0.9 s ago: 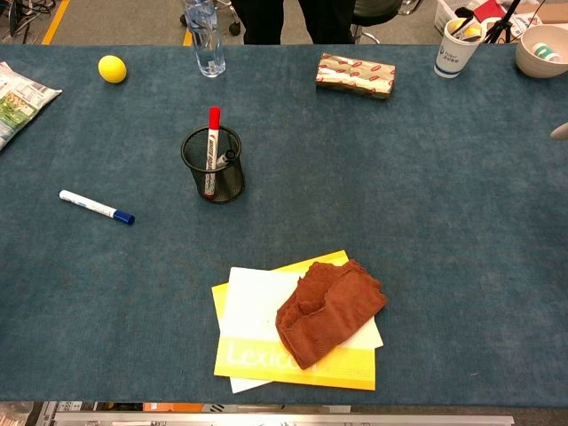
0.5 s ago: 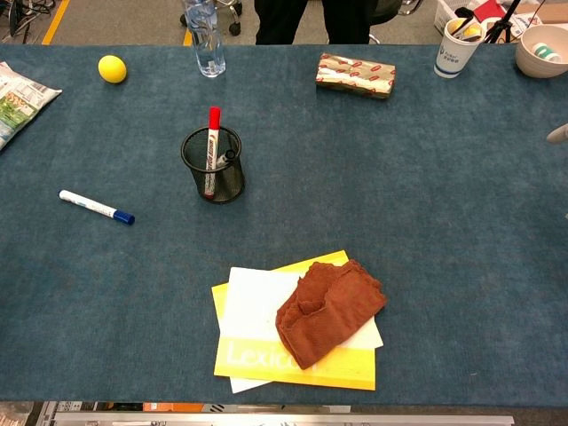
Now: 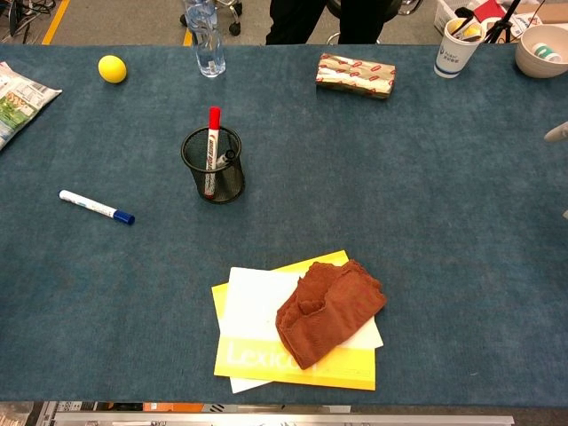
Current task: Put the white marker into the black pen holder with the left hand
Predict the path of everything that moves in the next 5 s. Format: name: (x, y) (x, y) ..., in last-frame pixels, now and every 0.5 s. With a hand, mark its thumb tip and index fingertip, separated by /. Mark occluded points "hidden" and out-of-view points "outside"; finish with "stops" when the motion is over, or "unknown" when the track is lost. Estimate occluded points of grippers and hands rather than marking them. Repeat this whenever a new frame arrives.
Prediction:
left robot hand: outside (7, 208)/(0, 173) (12, 212)/(1, 180) (36, 232)/(43, 200) (64, 239)/(82, 208) (89, 235)/(108, 207) (104, 227)/(122, 200) (111, 220)/(128, 198) (111, 219)/(126, 202) (110, 220)/(122, 205) (106, 215)/(115, 204)
right robot hand: (564, 215)/(545, 138) (566, 215)/(555, 135) (566, 216)/(558, 135) (566, 214)/(562, 132) (566, 213)/(566, 128) outside outside (566, 213)/(565, 130) stops

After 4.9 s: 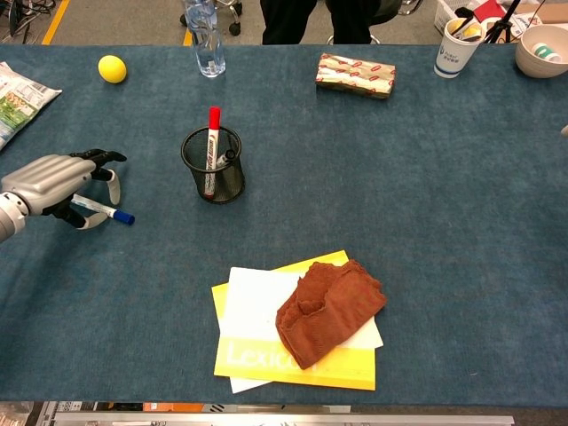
white marker with blue cap: (97, 207) (96, 208) (95, 208) (101, 199) (115, 149) (145, 119) (194, 117) (218, 114) (218, 132) (219, 151) (219, 151)
left robot hand: (106, 215)/(115, 203) (105, 218)/(113, 207) (105, 217)/(111, 207) (113, 207)/(117, 197) (126, 158)/(130, 144) (156, 126)/(157, 109) (201, 125)/(200, 107) (224, 122)/(222, 104) (225, 136)/(222, 120) (231, 162)/(221, 86) (162, 153)/(168, 82)

